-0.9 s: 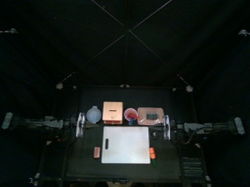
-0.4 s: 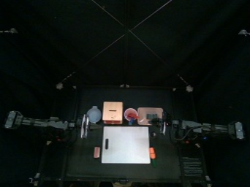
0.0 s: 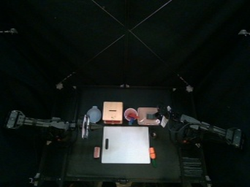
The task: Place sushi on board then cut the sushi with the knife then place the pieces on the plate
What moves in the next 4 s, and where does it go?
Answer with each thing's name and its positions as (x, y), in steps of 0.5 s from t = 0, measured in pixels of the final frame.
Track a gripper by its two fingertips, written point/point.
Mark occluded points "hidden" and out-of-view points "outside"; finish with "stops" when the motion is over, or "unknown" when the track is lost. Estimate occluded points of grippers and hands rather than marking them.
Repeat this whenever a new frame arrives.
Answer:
dark green sushi roll: (152, 116) (152, 116) (152, 116) (152, 116) (152, 116) (151, 116) (149, 120) (146, 128) (141, 134)
right gripper: (152, 118)/(154, 111) (150, 120)/(154, 112) (149, 120)/(152, 112) (150, 120)/(152, 112) (151, 119)/(152, 114) (151, 119)/(152, 114) (148, 122)/(151, 118) (145, 130)/(148, 126) (139, 135)/(143, 132)

